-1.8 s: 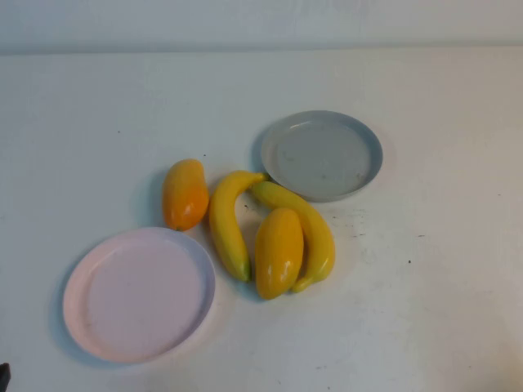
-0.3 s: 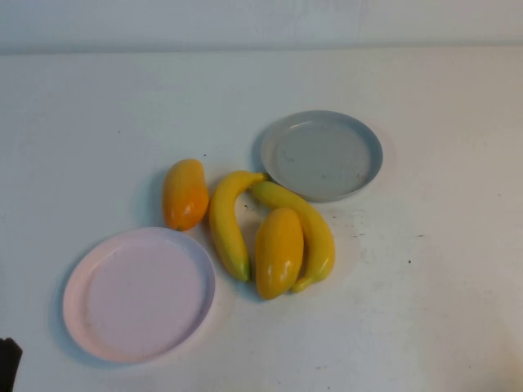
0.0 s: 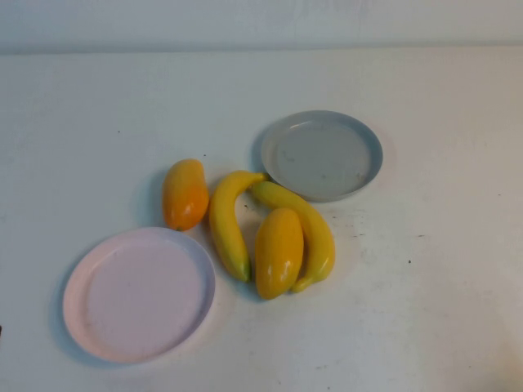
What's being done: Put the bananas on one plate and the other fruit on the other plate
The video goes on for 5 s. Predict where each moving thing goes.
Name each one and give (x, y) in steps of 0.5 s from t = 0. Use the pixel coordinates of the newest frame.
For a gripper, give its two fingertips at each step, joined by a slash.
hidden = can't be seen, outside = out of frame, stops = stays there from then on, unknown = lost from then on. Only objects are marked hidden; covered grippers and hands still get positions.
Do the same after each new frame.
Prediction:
orange-yellow mango: (186, 194) (186, 194) (186, 194) (186, 194) (186, 194) (186, 194) (183, 196) (151, 182) (119, 189) (116, 248) (114, 285)
robot's left gripper: outside (65, 282)/(65, 282) (118, 193)/(118, 193) (178, 154)/(178, 154) (163, 171)/(211, 175) (166, 183)/(212, 187) (169, 187)/(208, 192) (152, 156)/(194, 164) (76, 170)/(126, 186) (84, 255)/(130, 272) (103, 271)/(148, 286)

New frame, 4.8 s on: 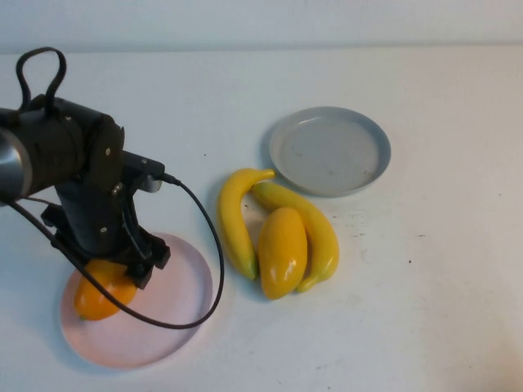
yellow mango: (283, 252) (283, 252) (283, 252) (283, 252) (280, 252) (275, 249) (266, 234) (228, 243) (163, 304) (162, 308) (161, 311)
robot's left gripper: (97, 263)/(140, 279) (96, 248)/(148, 263) (224, 228)/(275, 247) (265, 218)/(313, 242) (258, 222)/(303, 248) (258, 235)/(300, 260) (254, 210)/(294, 231) (205, 221)/(247, 249) (152, 275)/(192, 306) (145, 281)/(186, 308) (143, 293)/(186, 321)

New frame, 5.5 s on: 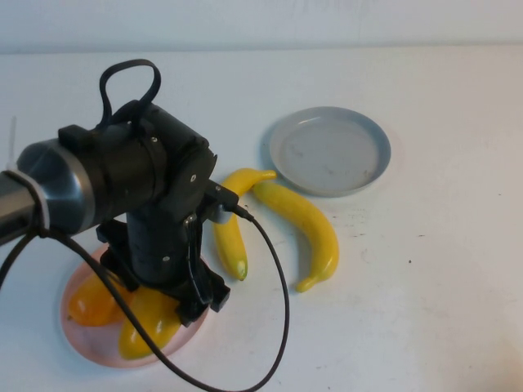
robot's left gripper: (141, 289)/(186, 316) (138, 285)/(189, 316) (170, 250)/(177, 253) (134, 263)/(134, 263) (137, 242)/(137, 242) (8, 263)/(8, 263) outside outside stops

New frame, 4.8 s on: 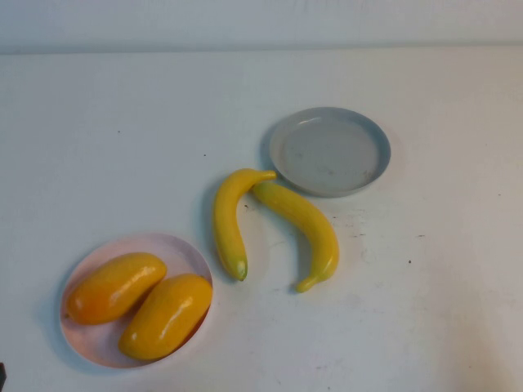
yellow banana: (308, 228) (308, 228) (308, 228) (308, 228) (308, 228) (307, 229) (324, 196) (353, 144) (356, 142) (355, 143) (353, 146)
robot's right gripper: outside outside outside (353, 275)/(354, 275) (299, 240)/(332, 229) (302, 246)/(328, 237) (307, 210)/(331, 204) (354, 155)/(377, 154) (355, 156)/(377, 155) (350, 144)/(383, 143) (222, 185)/(257, 180)

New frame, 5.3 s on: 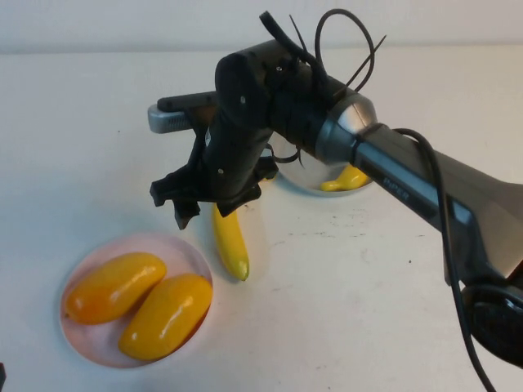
green-tipped banana: (230, 218) (230, 218) (260, 183) (290, 148) (305, 128) (297, 131) stops
robot's right gripper: (185, 218)/(220, 210) (203, 226)/(237, 215) (213, 249)/(240, 239) (245, 171)/(267, 167) (297, 161)/(318, 160) (281, 141)/(314, 138) (336, 173)/(337, 173) (516, 296)/(516, 296) outside outside outside

